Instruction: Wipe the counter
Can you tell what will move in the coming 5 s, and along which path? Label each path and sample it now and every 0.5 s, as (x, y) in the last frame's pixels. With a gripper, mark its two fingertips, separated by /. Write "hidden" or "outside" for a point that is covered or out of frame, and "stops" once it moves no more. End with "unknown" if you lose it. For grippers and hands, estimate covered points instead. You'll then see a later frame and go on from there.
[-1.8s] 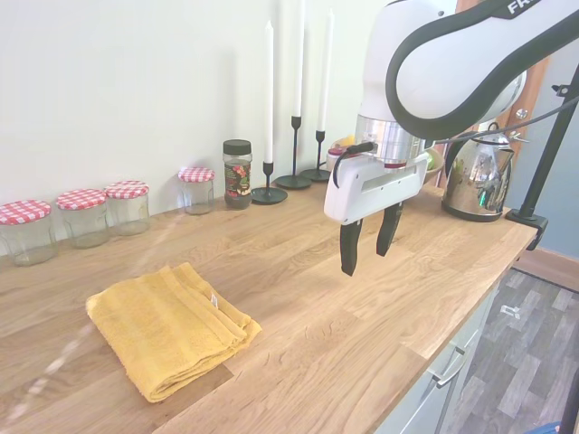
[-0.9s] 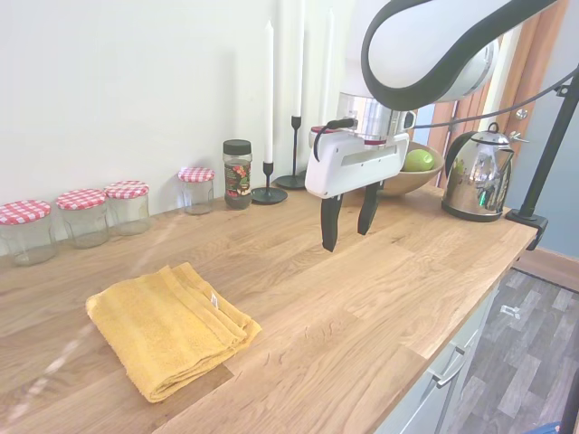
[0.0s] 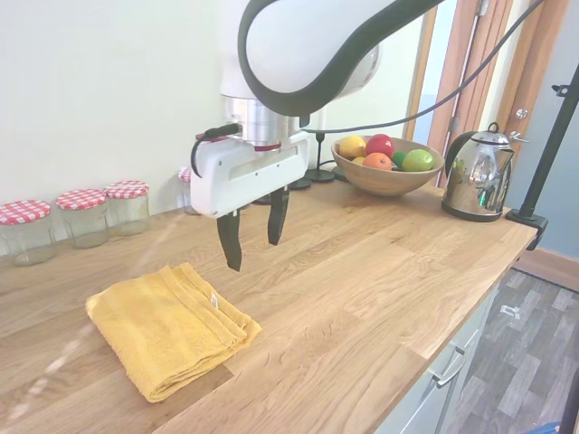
yellow towel: (170, 327) (170, 327) (170, 327) (168, 326) (168, 326) (168, 326) (168, 326) (172, 325) (172, 325) (200, 295) (255, 263)
robot gripper: (235, 269)/(273, 244) (149, 300)/(195, 264) (121, 320)/(167, 281) (119, 323)/(164, 286) (119, 322)/(158, 289) (119, 322)/(152, 292) (124, 317)/(145, 294) (134, 308)/(143, 295) (134, 308)/(143, 295) (166, 281)/(175, 267) (225, 251)/(234, 239)

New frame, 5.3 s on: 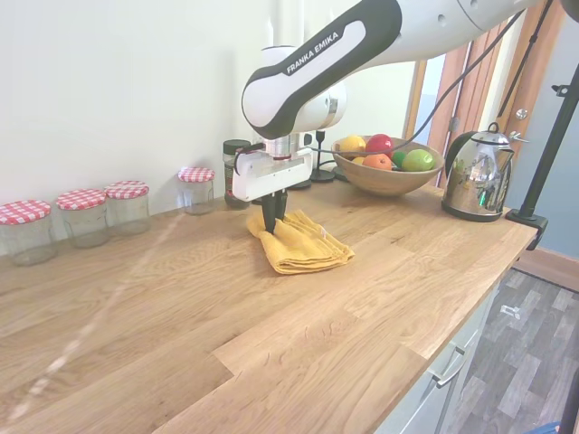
yellow towel: (299, 243) (348, 230) (365, 227) (372, 226) (357, 231) (312, 249) (256, 273) (213, 293) (179, 312) (178, 315) (175, 316)
robot gripper: (271, 233)/(280, 222) (321, 222)/(330, 212) (338, 218)/(347, 209) (345, 217)/(354, 208) (327, 222)/(336, 213) (281, 239)/(290, 228) (223, 261)/(232, 248) (177, 278)/(186, 265) (142, 295)/(151, 279) (140, 297)/(150, 280) (132, 302)/(157, 278)

